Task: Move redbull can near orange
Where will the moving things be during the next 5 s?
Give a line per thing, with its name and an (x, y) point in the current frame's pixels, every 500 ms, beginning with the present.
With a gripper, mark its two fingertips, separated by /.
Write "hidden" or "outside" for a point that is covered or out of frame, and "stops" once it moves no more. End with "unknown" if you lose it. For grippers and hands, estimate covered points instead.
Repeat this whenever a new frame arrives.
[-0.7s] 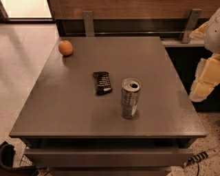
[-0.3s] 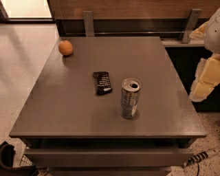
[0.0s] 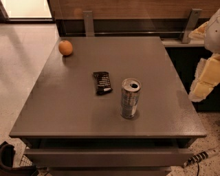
silver and blue Red Bull can: (130, 98) (130, 98) (130, 98) (130, 98) (130, 98) (130, 98) (129, 96) (129, 93) (130, 87) (129, 75) (122, 52)
robot gripper with yellow fingers: (192, 99)/(189, 36) (185, 104)/(181, 45) (171, 109)/(166, 54) (155, 114)/(147, 62) (145, 116)/(137, 67) (137, 115)/(132, 72) (129, 107)/(131, 79) (125, 99)/(130, 82) (126, 92)/(132, 76) (124, 79)/(130, 64) (118, 52)/(123, 43)

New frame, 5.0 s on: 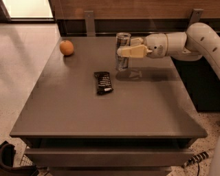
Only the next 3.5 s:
silver and blue Red Bull can: (122, 52) (113, 36) (104, 32) (96, 34) (88, 35) (84, 42) (81, 45) (80, 45)
robot gripper with yellow fingers: (118, 52)/(123, 43) (108, 36)/(113, 28) (99, 32)/(104, 25) (91, 34)/(96, 27) (83, 36)/(88, 29) (78, 42)/(83, 34) (76, 45)/(80, 38) (75, 45)/(79, 38)

